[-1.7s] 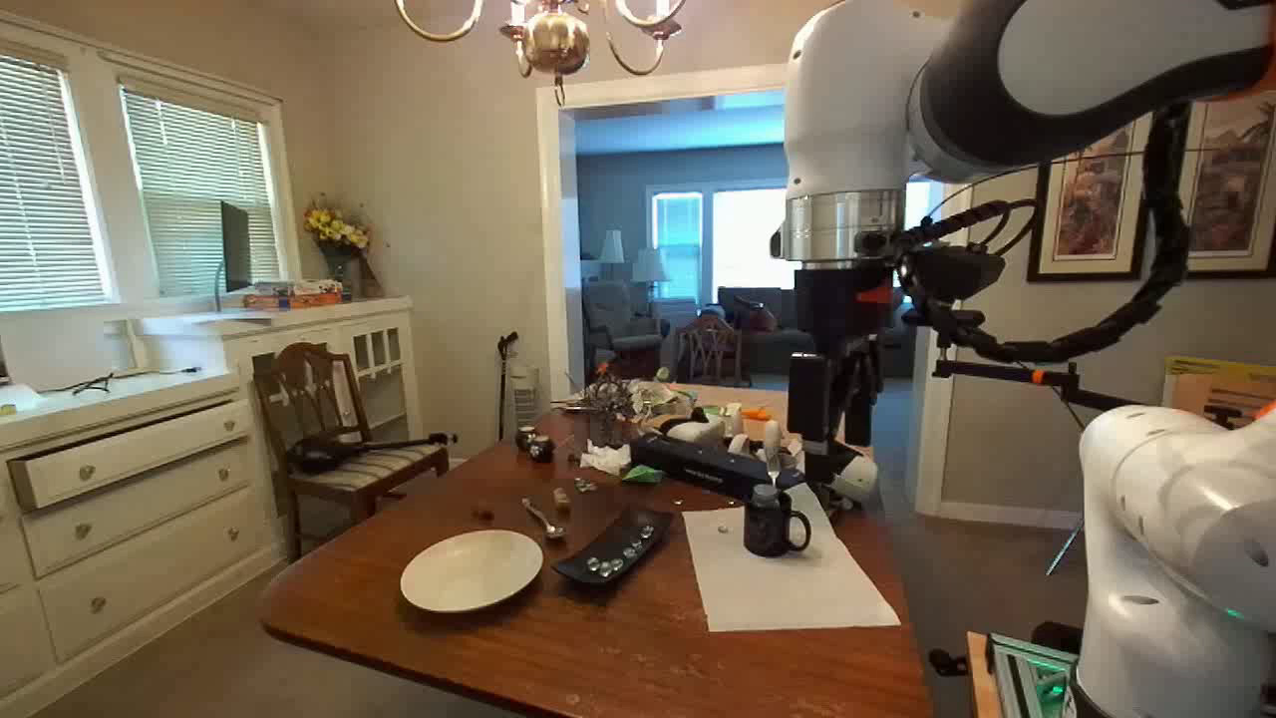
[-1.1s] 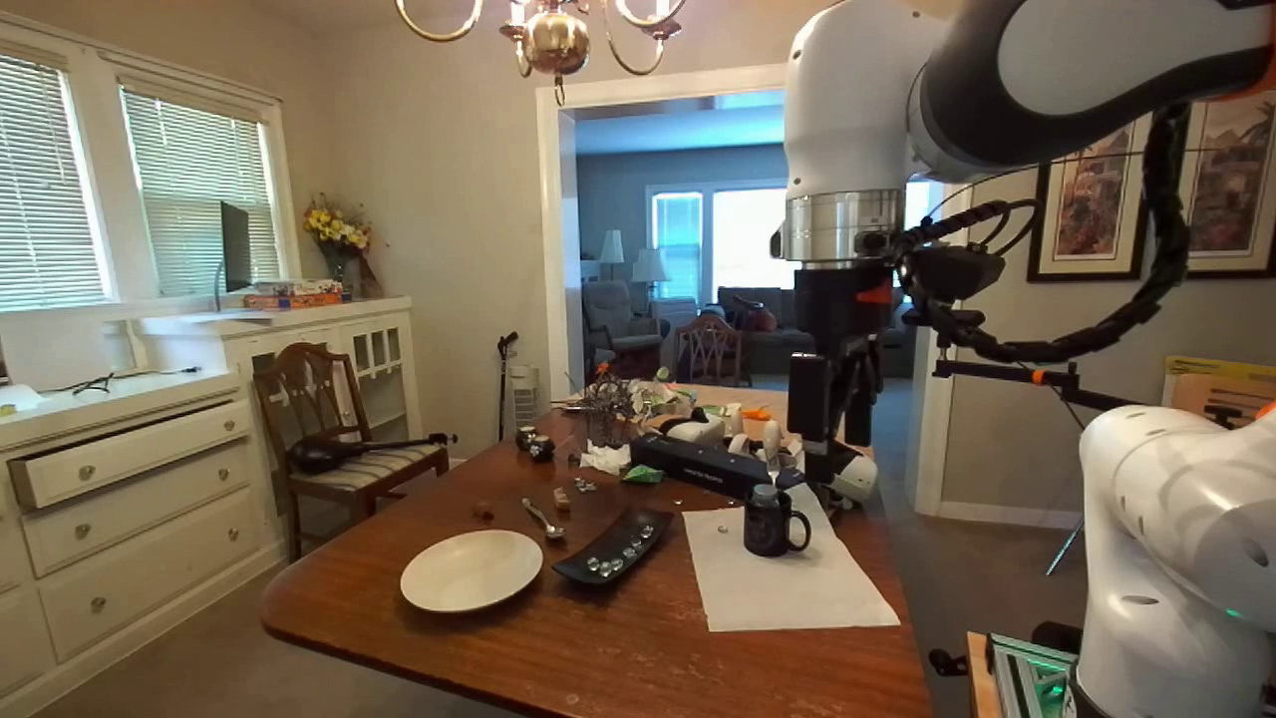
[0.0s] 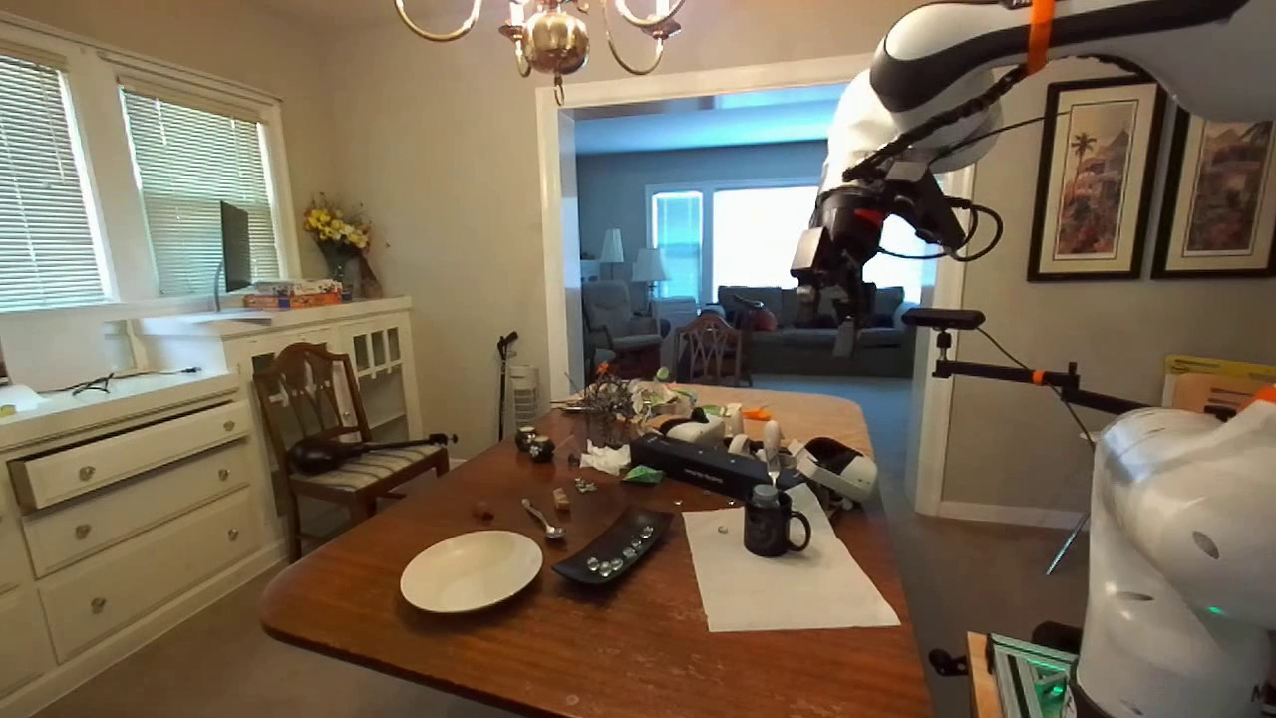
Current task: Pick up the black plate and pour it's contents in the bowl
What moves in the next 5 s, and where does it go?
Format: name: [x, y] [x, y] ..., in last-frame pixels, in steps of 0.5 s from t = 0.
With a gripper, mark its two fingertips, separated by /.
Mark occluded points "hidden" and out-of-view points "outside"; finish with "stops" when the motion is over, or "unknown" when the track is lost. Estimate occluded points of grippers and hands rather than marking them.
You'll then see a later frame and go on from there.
gripper: [842, 358]/[806, 331] [834, 354]/[797, 327] [804, 339]/[765, 311] [764, 331]/[729, 300] [741, 334]/[706, 303] [723, 350]/[689, 320] [723, 347]/[688, 317] [720, 353]/[688, 323] [695, 377]/[671, 356] [680, 412]/[656, 396] [695, 419]/[671, 403]

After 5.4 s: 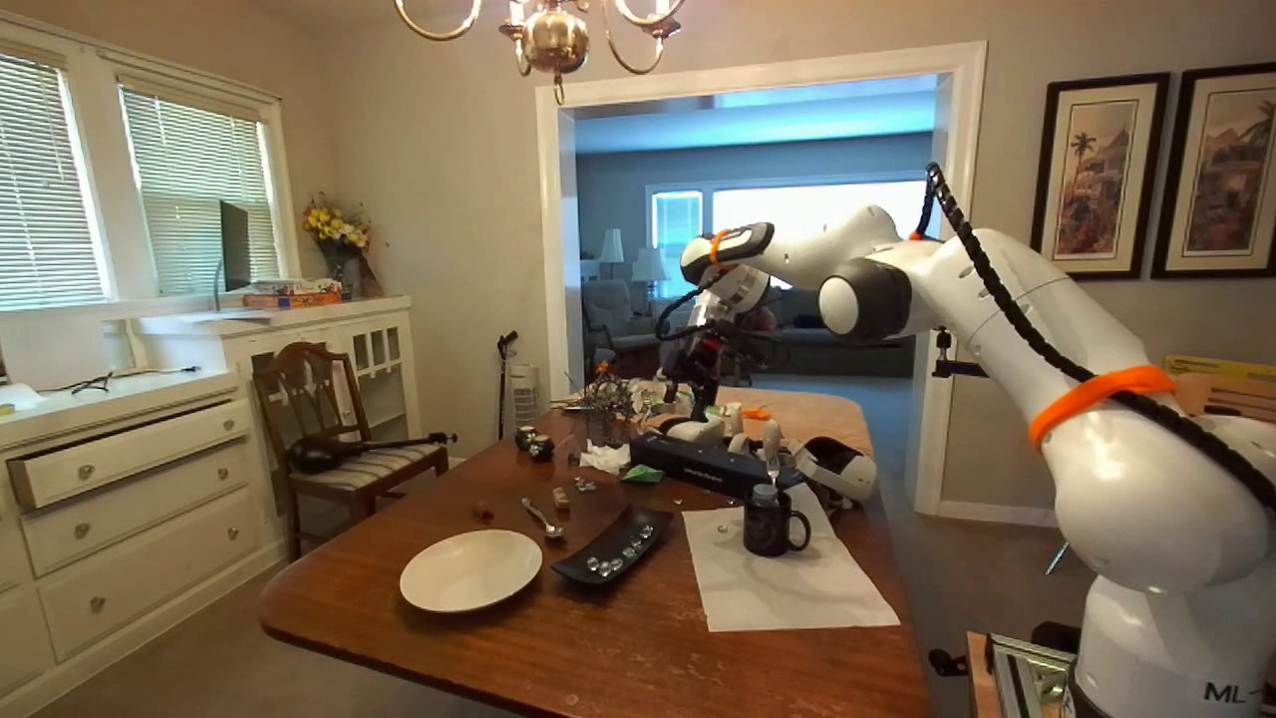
gripper: [695, 422]/[671, 406] [701, 449]/[678, 433] [701, 470]/[682, 455] [692, 480]/[673, 466] [690, 482]/[673, 469] [672, 493]/[658, 482] [659, 506]/[647, 494] [657, 517]/[644, 504] [652, 521]/[640, 509] [643, 526]/[632, 513] [633, 532]/[628, 526]

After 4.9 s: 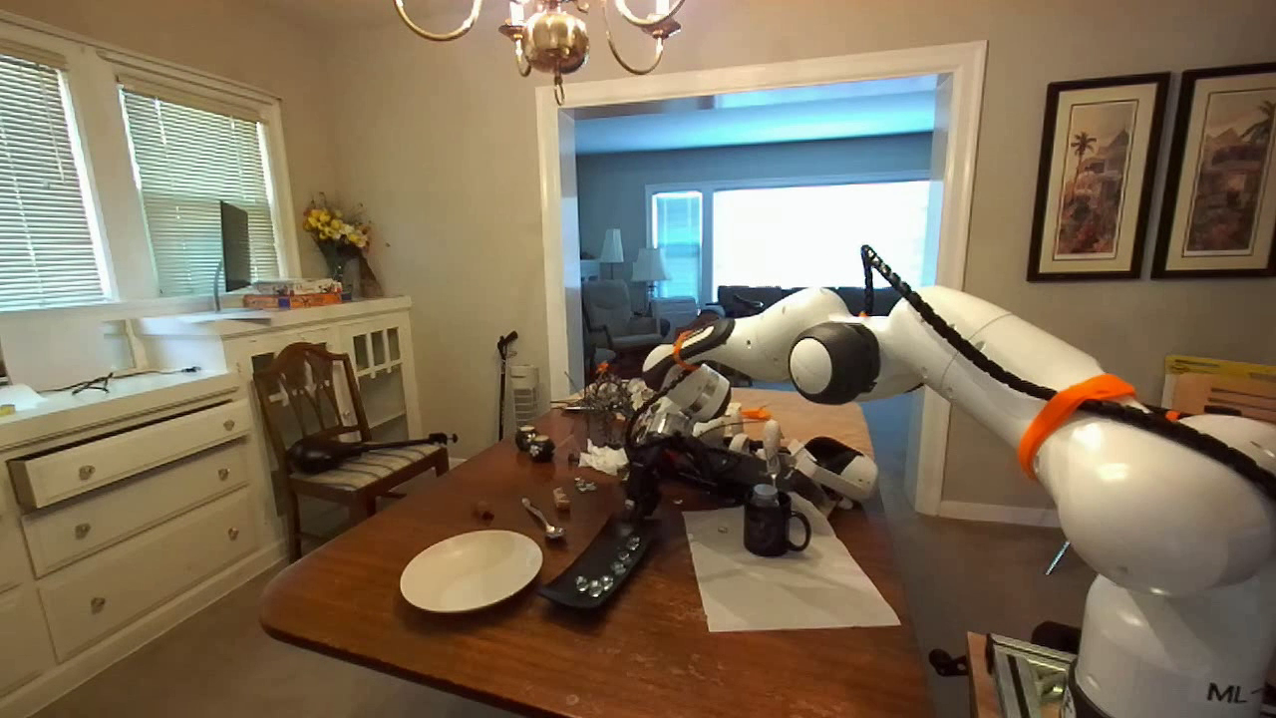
black rectangular plate: [600, 562] [598, 563] [596, 555] [585, 544] [568, 536] [552, 527] [521, 519] [486, 514] [473, 511] stops
clear glass beads: [604, 570] [601, 570] [598, 564] [584, 554] [567, 546] [550, 539] [519, 528] [482, 520] [469, 517] stops
gripper: [634, 533]/[627, 525] [633, 530]/[632, 528] [635, 527]/[634, 525] [617, 511]/[616, 509] [590, 496]/[589, 494] [592, 497]/[591, 495] [569, 490]/[568, 488] [537, 488]/[536, 486] stops

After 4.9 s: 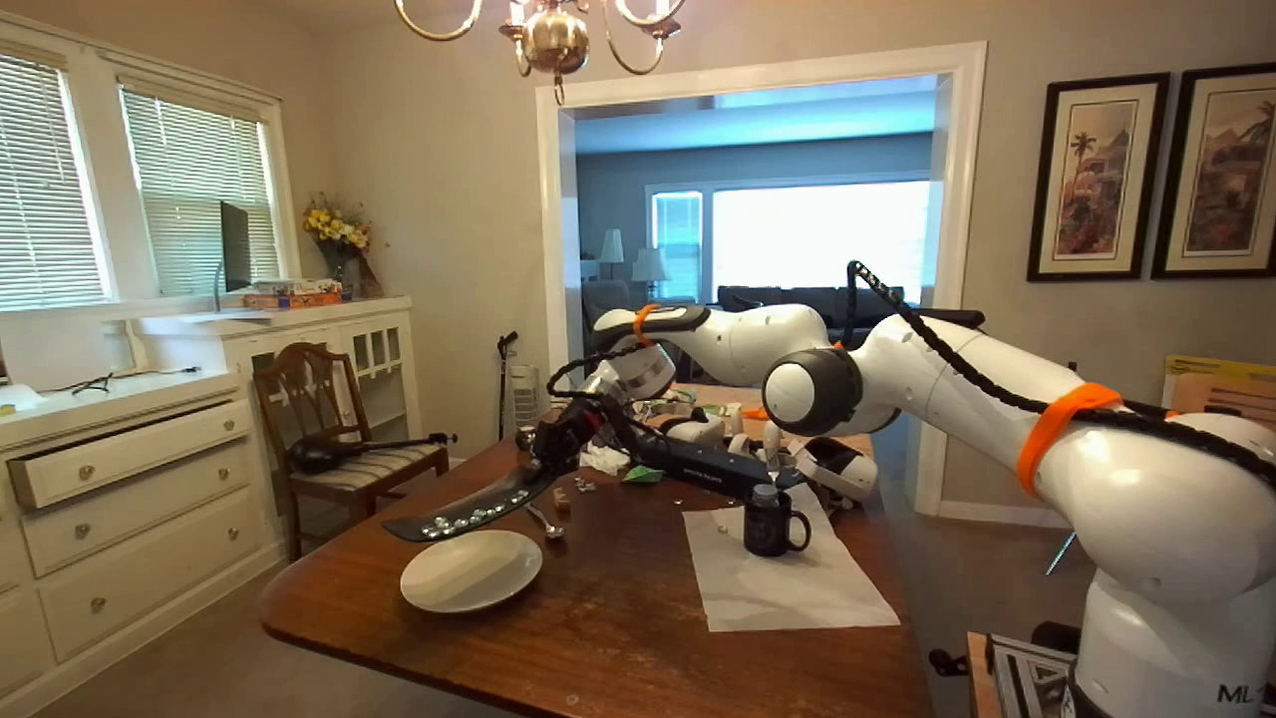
black rectangular plate: [473, 511] [474, 509] [475, 507] [489, 506] [503, 505] [516, 504] [514, 498] [513, 493] [522, 493] [501, 468] [498, 454]
clear glass beads: [469, 517] [469, 516] [469, 515] [476, 522] [484, 530] [490, 538] [476, 558] [463, 577] stops
gripper: [531, 489]/[529, 487] [537, 490]/[535, 488] [532, 484]/[530, 482] [550, 487]/[548, 486] [566, 475]/[564, 474] [562, 458]/[559, 458] [552, 445]/[549, 445] [541, 430]/[538, 431] [533, 420]/[530, 423] [507, 400]/[504, 403] [534, 378]/[530, 379]

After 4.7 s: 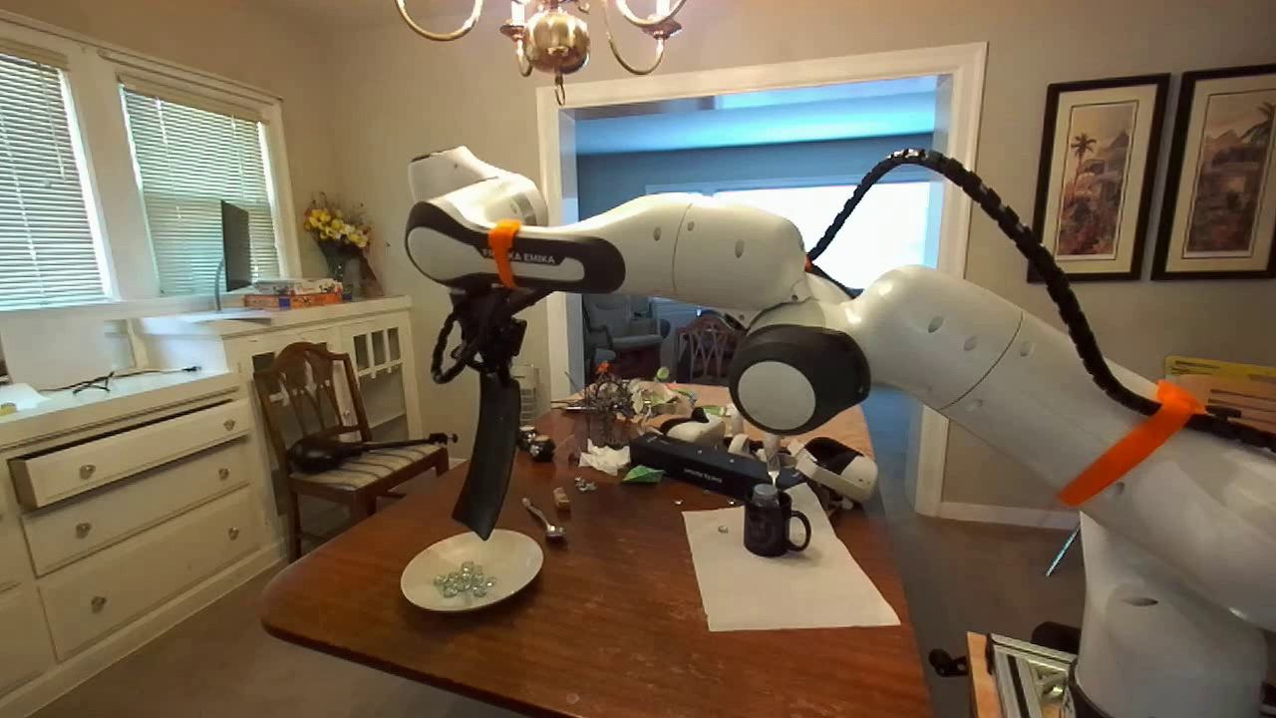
black rectangular plate: [490, 457] [501, 453] [512, 449] [483, 445] [450, 438] [419, 437] [419, 446] [438, 455] [444, 465] [448, 481] [453, 495]
gripper: [508, 383]/[504, 385] [546, 390]/[543, 391] [557, 409]/[554, 409] [537, 421]/[534, 420] [514, 437]/[511, 434] [477, 439]/[475, 436] [488, 459]/[486, 456] [511, 440]/[508, 438] [508, 450]/[506, 447] [515, 479]/[512, 477] [517, 482]/[514, 480]

